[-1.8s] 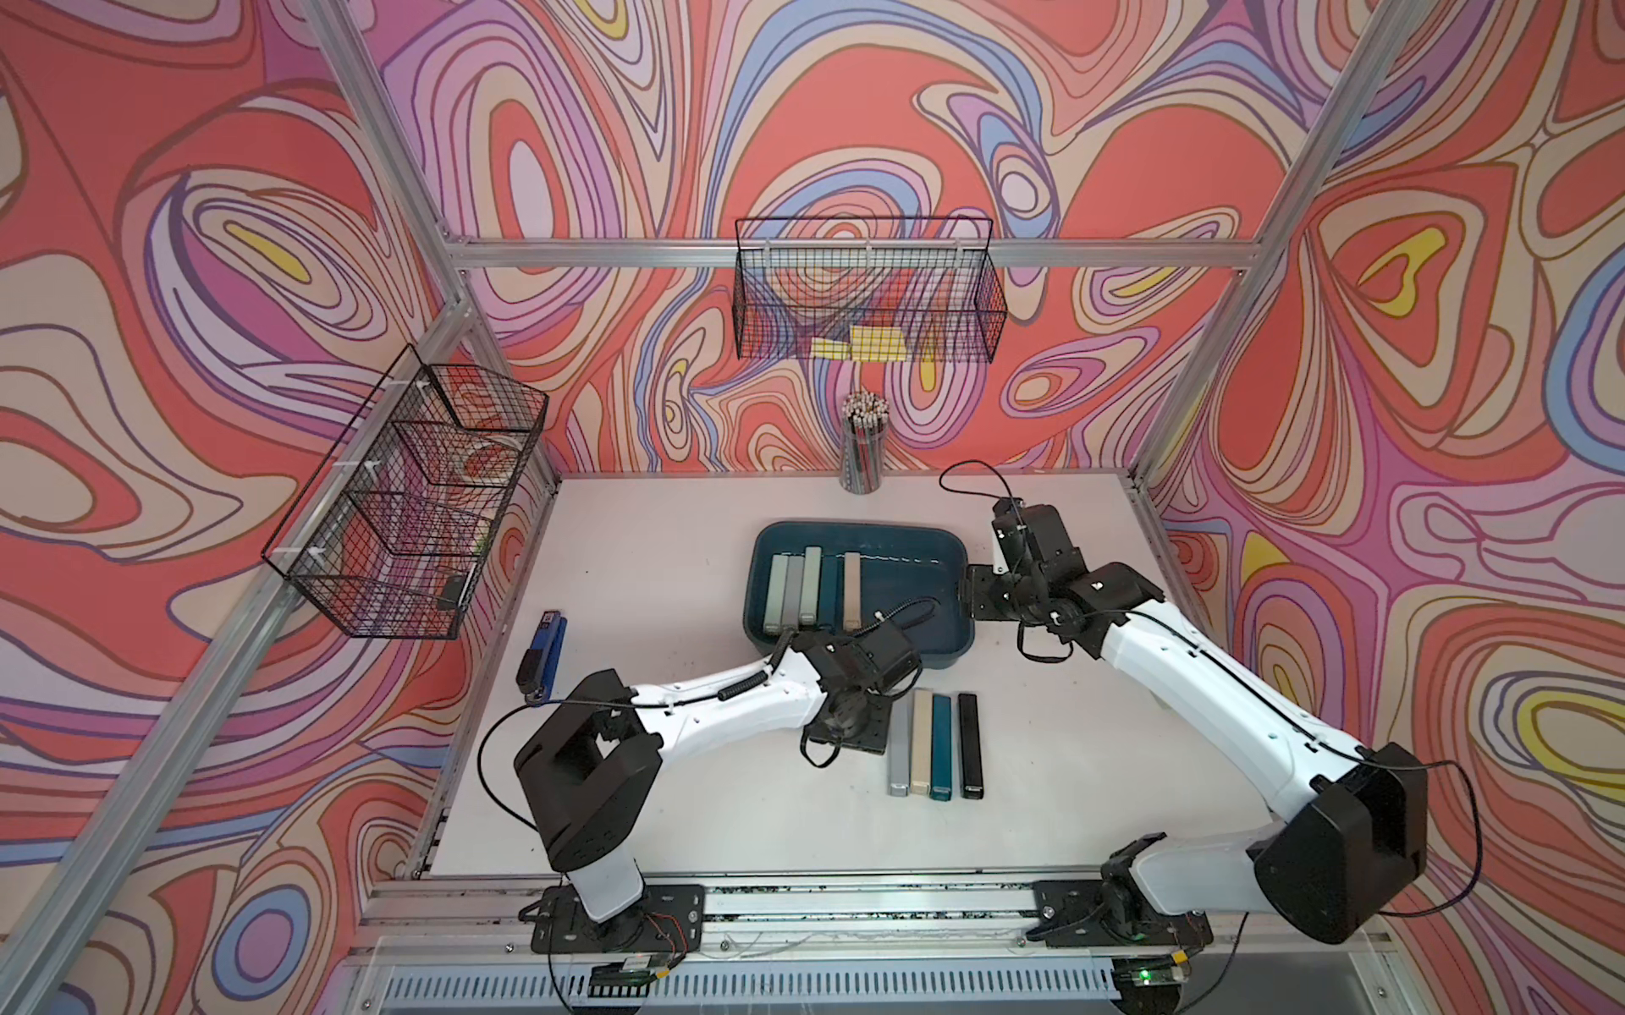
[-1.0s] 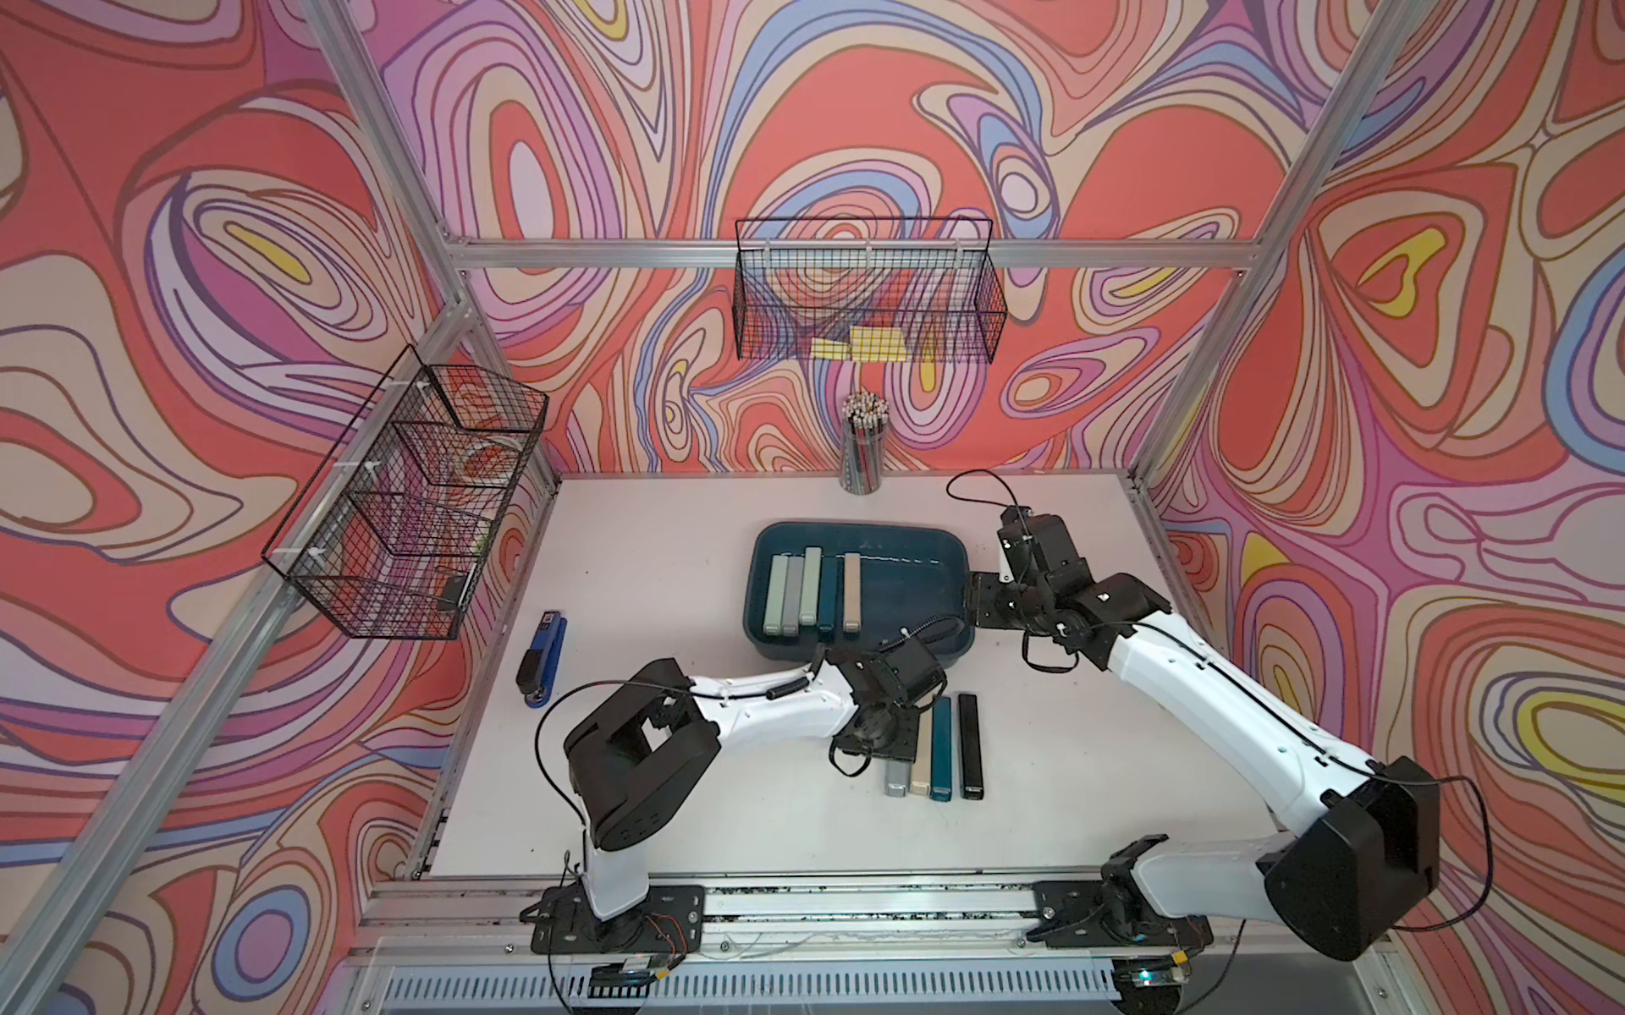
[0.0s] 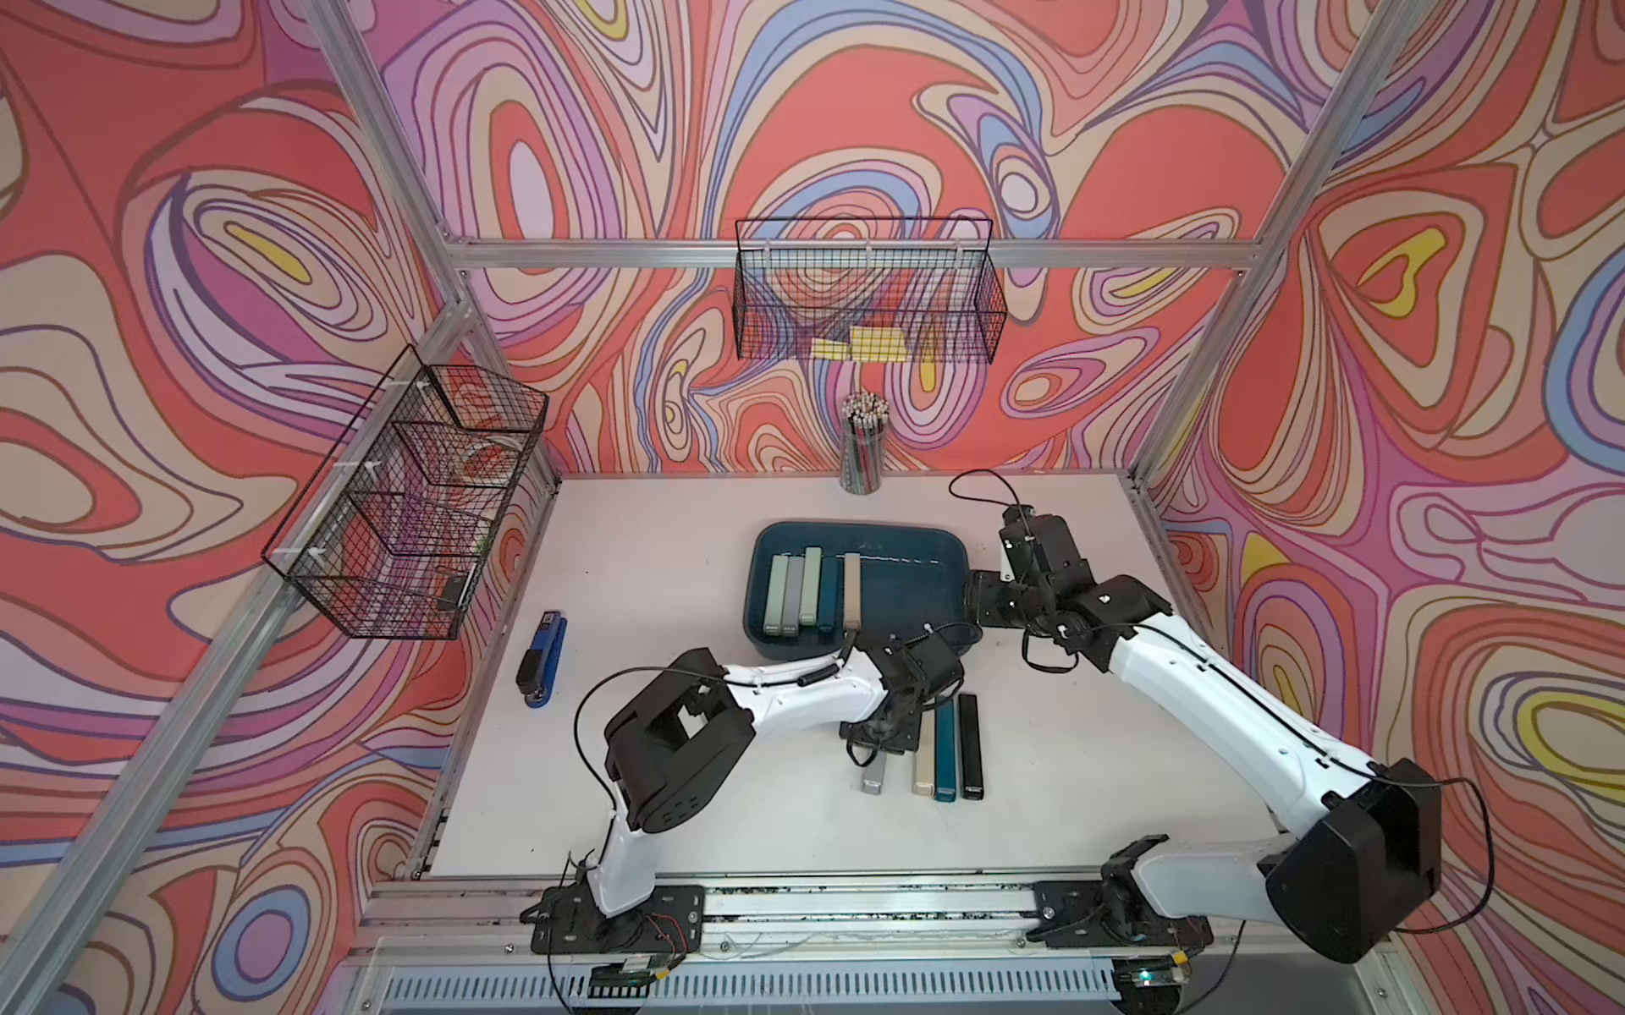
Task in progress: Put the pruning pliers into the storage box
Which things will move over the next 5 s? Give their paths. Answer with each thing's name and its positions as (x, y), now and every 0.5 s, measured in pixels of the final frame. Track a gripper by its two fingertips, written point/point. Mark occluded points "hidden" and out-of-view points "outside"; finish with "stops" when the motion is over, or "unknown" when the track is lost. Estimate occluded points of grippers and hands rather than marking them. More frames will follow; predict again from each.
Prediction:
grey bar-shaped pliers: (878, 741) (898, 627) (901, 598) (880, 594) stops
robot's left gripper: (873, 737)/(889, 740) (890, 619)/(908, 620) (898, 588)/(913, 589) (877, 593)/(892, 593) (865, 591)/(880, 591) (861, 594)/(883, 593) (850, 577)/(882, 576) (841, 730)/(877, 738) (888, 750)/(924, 758) (901, 747)/(937, 754) (901, 750)/(935, 756)
robot's right gripper: (962, 593)/(1004, 595) (974, 588)/(1016, 591) (996, 612)/(1040, 615) (1000, 623)/(1044, 627) (990, 625)/(1034, 629) (984, 627)/(1029, 632) (985, 606)/(1031, 610) (983, 610)/(1032, 615) (988, 612)/(1037, 619) (992, 621)/(1042, 627) (1000, 621)/(1050, 627)

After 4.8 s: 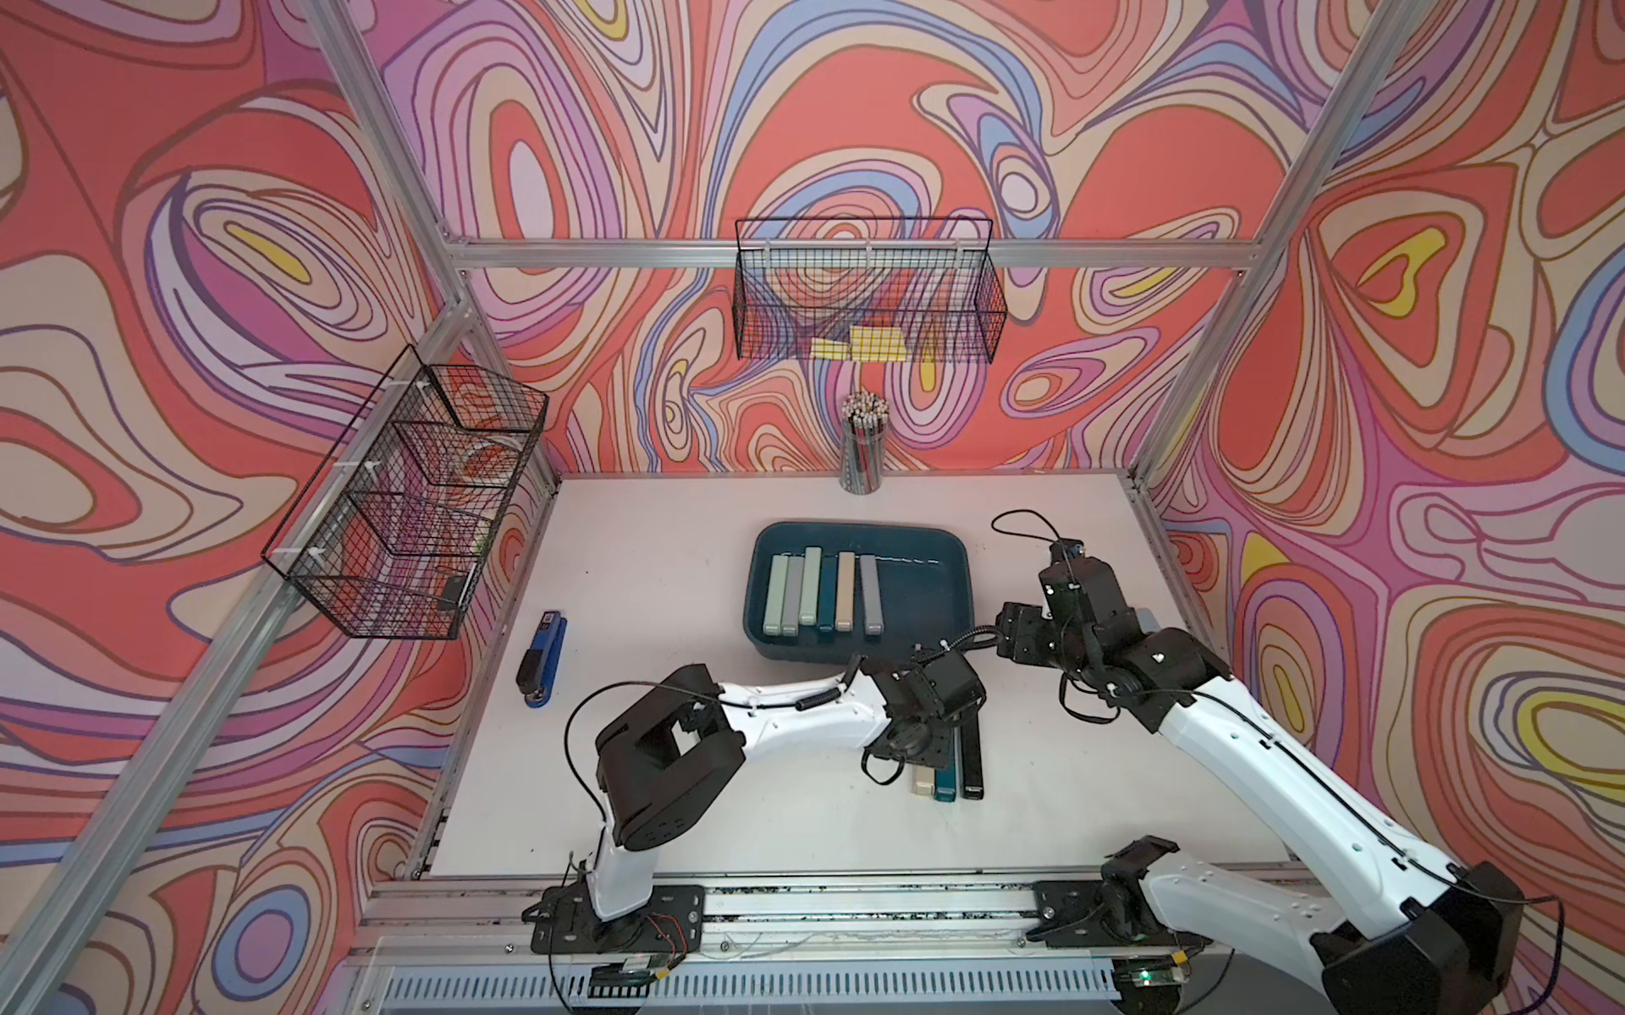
beige bar-shaped pliers: (922, 741) (917, 741) (917, 741) (909, 738) (927, 680) (918, 631) (905, 607) (894, 602) stops
robot's left gripper: (904, 747)/(939, 753) (897, 752)/(930, 758) (910, 743)/(929, 746) (900, 740)/(917, 744) (918, 677)/(935, 680) (917, 603)/(934, 604) (895, 603)/(910, 603) (889, 603)/(904, 603) (882, 599)/(896, 599) (879, 600)/(902, 600) (857, 585)/(887, 585)
robot's right gripper: (998, 621)/(1048, 627) (1001, 623)/(1052, 629) (1008, 628)/(1059, 636) (1008, 629)/(1059, 636) (1054, 595)/(1109, 605) (1058, 616)/(1113, 628) (1050, 619)/(1104, 631) (1032, 625)/(1084, 636) stops

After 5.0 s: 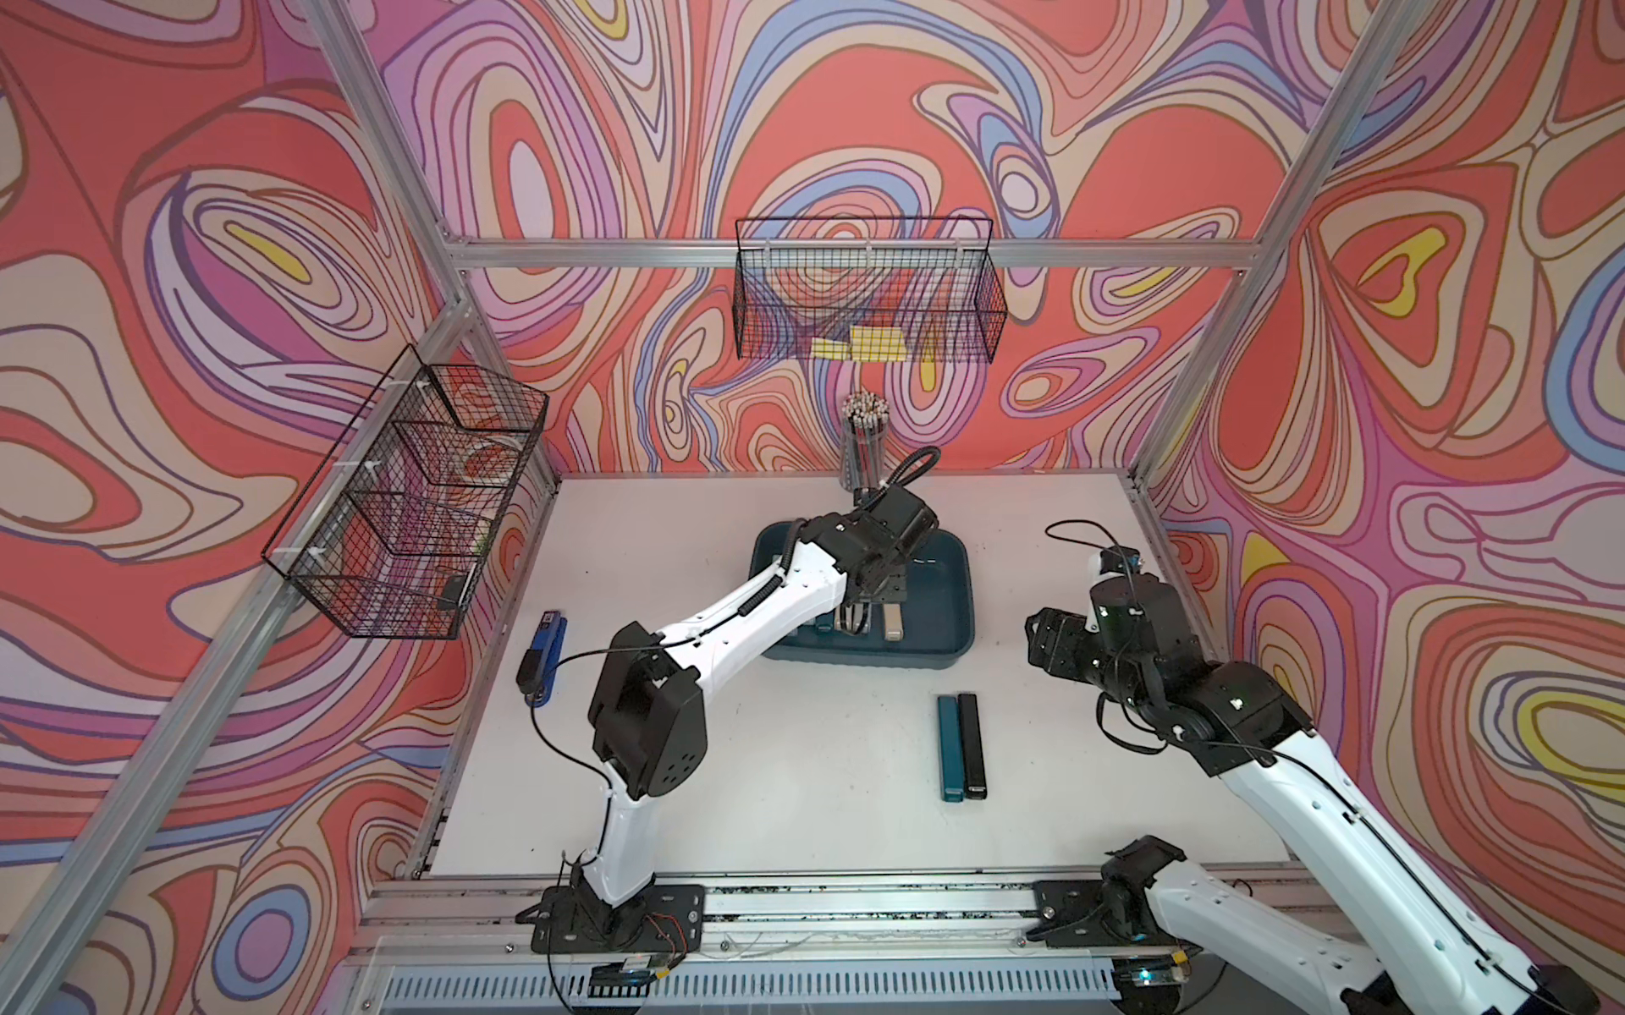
black bar-shaped pliers: (972, 746) (972, 746) (972, 746) (972, 746) (972, 746) (972, 746) (975, 746) (978, 746) (973, 739) (942, 646) (925, 593)
robot's left gripper: (857, 585)/(887, 585) (887, 727)/(919, 734) (921, 759)/(955, 765) (865, 745)/(901, 747) (820, 745)/(858, 745) (792, 751)/(831, 749) (788, 747)/(826, 745) (780, 746)/(818, 743) (770, 743)/(809, 739) (763, 736)/(802, 730) (755, 735)/(795, 728)
robot's right gripper: (1029, 623)/(1081, 634) (1024, 616)/(1076, 625) (1023, 619)/(1074, 628) (1017, 679)/(1058, 687) (981, 734)/(1019, 743) (960, 746)/(995, 754) (964, 746)/(997, 753) (964, 748)/(989, 753) (963, 740)/(980, 742) (943, 647)/(961, 648) (910, 580)/(926, 579)

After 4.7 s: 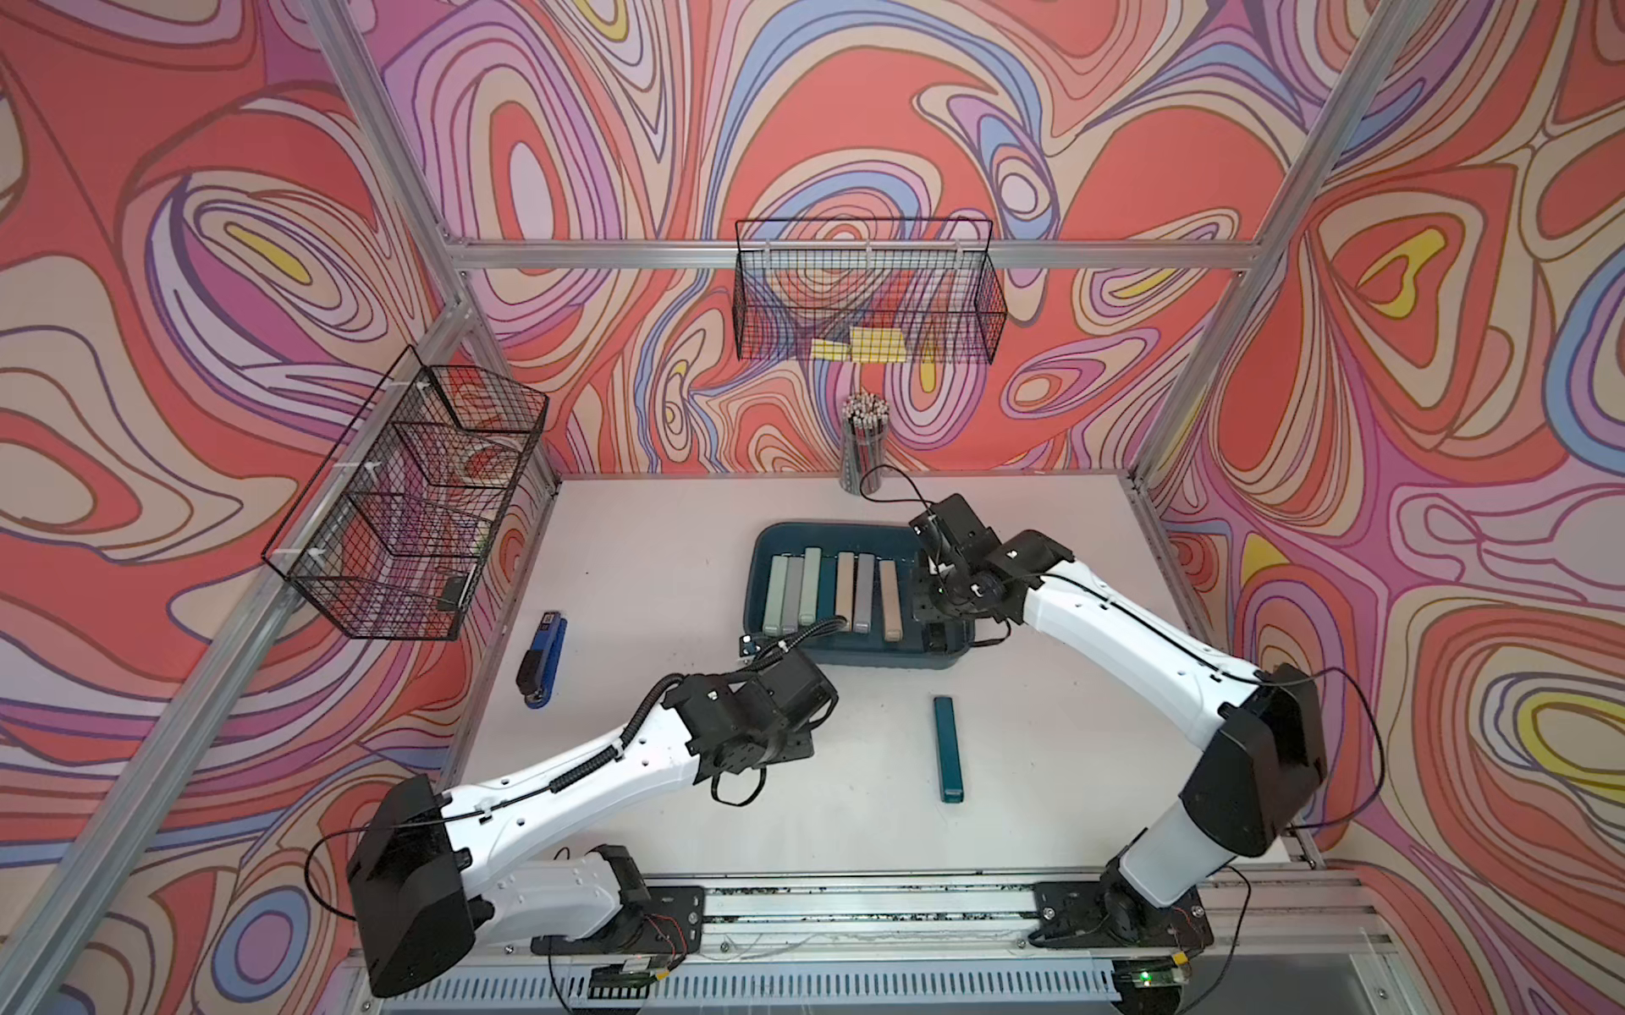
black bar-shaped pliers: (929, 606) (923, 589) (914, 592) (902, 593) stops
teal bar-shaped pliers: (950, 749) (950, 749) (950, 749) (950, 749) (950, 749) (950, 749) (950, 749) (950, 749) (950, 749) (947, 749) (933, 672)
robot's left gripper: (761, 736)/(800, 729) (748, 739)/(788, 731) (739, 744)/(778, 735) (738, 747)/(777, 739) (737, 746)/(777, 738) (732, 733)/(772, 726) stops
robot's right gripper: (919, 600)/(937, 599) (916, 588)/(932, 587) (904, 593)/(919, 592) (890, 584)/(904, 584) (887, 577)/(917, 577) (909, 555)/(941, 557) (920, 682)/(959, 680) (931, 731)/(969, 734) (935, 748)/(960, 750) (935, 746)/(952, 747) (918, 687)/(936, 687)

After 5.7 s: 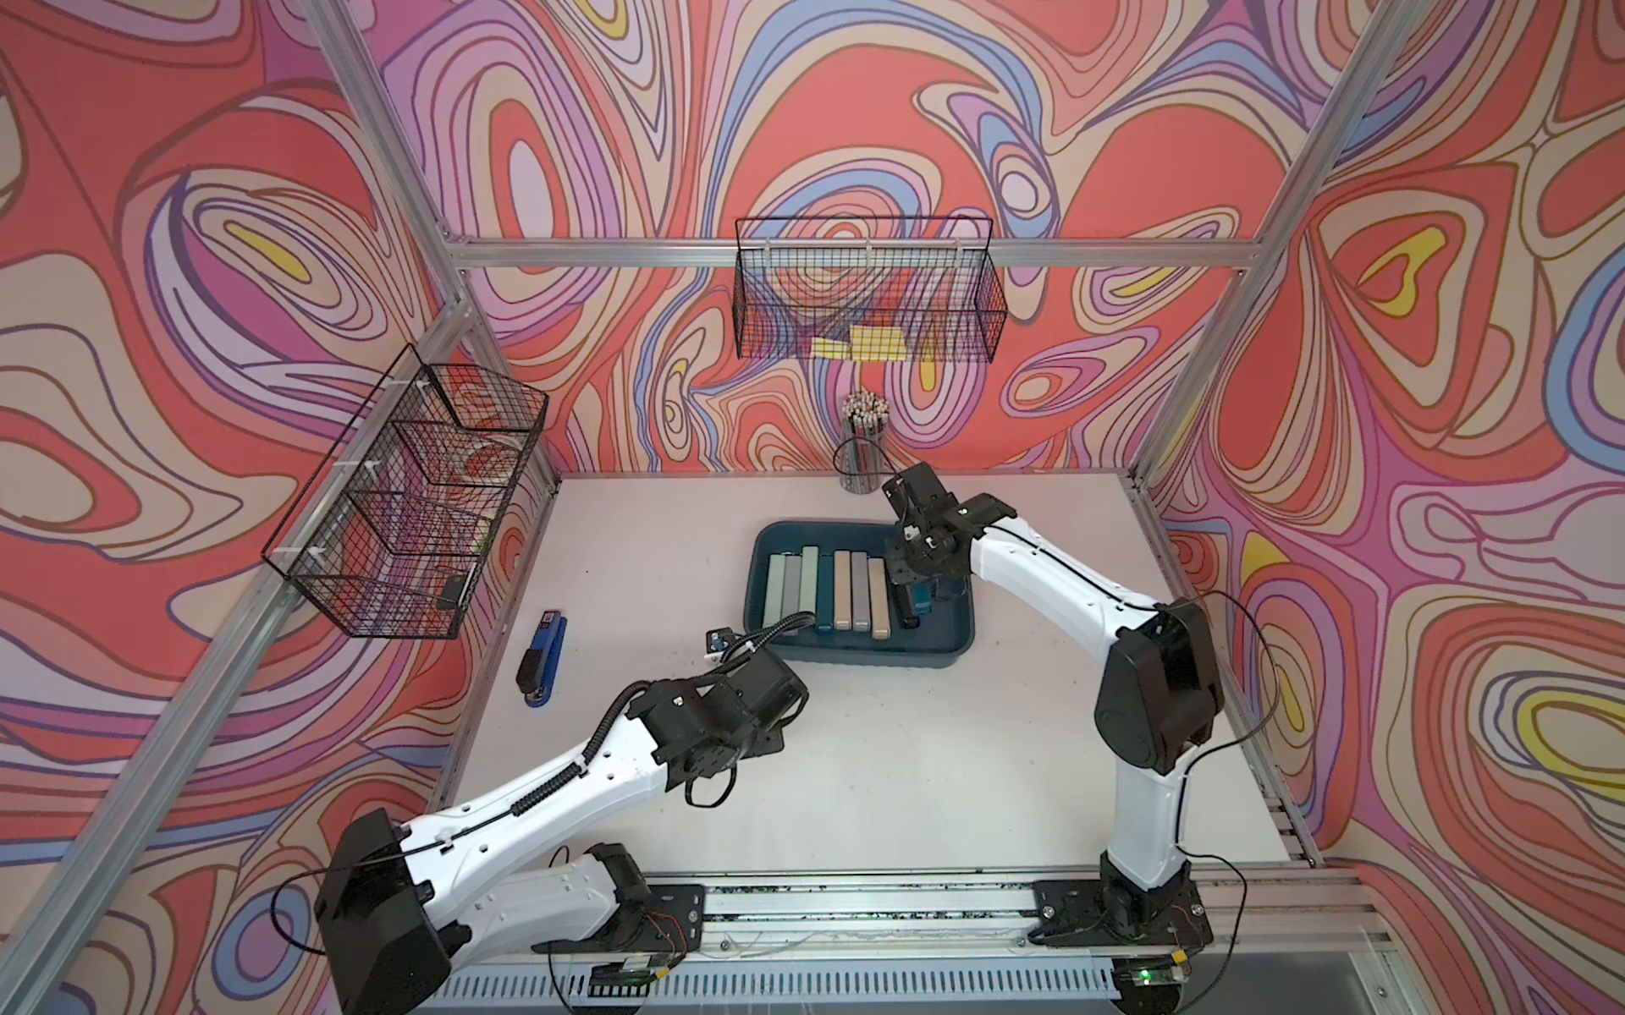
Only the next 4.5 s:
robot's left gripper: (726, 728)/(769, 720) (726, 728)/(769, 719) (726, 729)/(769, 719) (727, 729)/(769, 720) (728, 730)/(770, 721) (728, 730)/(770, 721) (725, 715)/(770, 708) (668, 641)/(736, 629) (623, 633)/(684, 630) (635, 632)/(693, 632)
robot's right gripper: (902, 567)/(919, 564) (920, 568)/(935, 565) (914, 575)/(929, 573) (904, 579)/(918, 579) (900, 580)/(920, 580) (903, 572)/(928, 571) (925, 541)/(952, 540) (988, 545)/(1039, 543) (1022, 592)/(1089, 594) (1028, 601)/(1087, 606)

